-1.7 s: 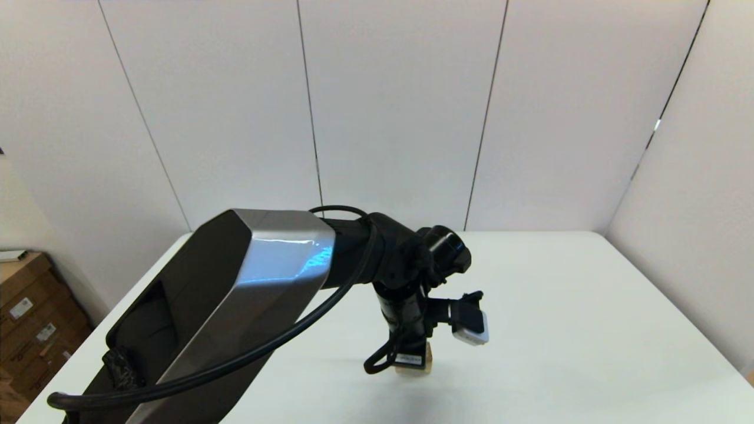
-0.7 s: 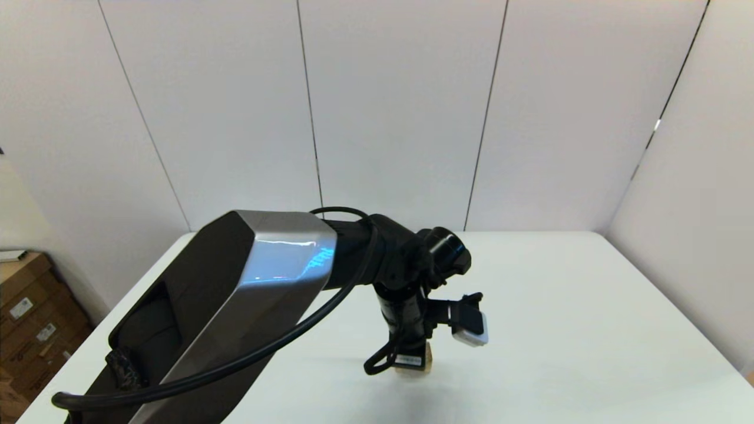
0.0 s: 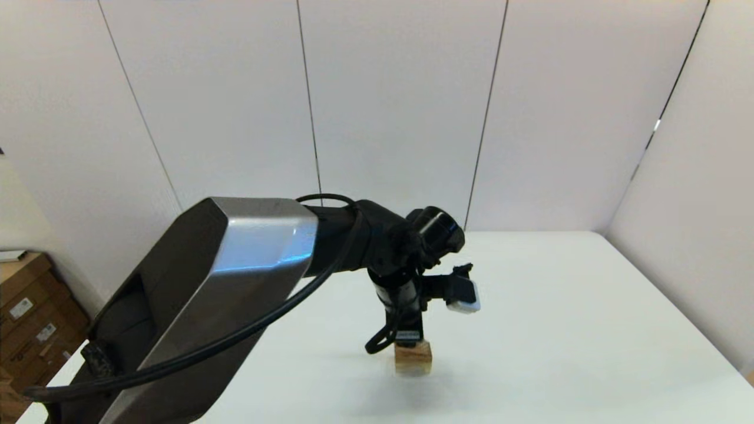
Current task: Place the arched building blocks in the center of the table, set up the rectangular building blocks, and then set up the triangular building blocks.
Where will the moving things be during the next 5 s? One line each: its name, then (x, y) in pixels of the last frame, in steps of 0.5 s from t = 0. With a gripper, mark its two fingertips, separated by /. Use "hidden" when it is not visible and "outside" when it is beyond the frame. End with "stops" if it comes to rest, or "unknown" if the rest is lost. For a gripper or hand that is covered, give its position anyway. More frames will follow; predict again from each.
robot's left gripper: (406, 293)/(409, 340) (368, 244)/(381, 292) (340, 221)/(358, 271) (272, 179)/(303, 229) (170, 129)/(224, 178) (106, 112)/(183, 148) (16, 69)/(114, 98) outside outside outside outside

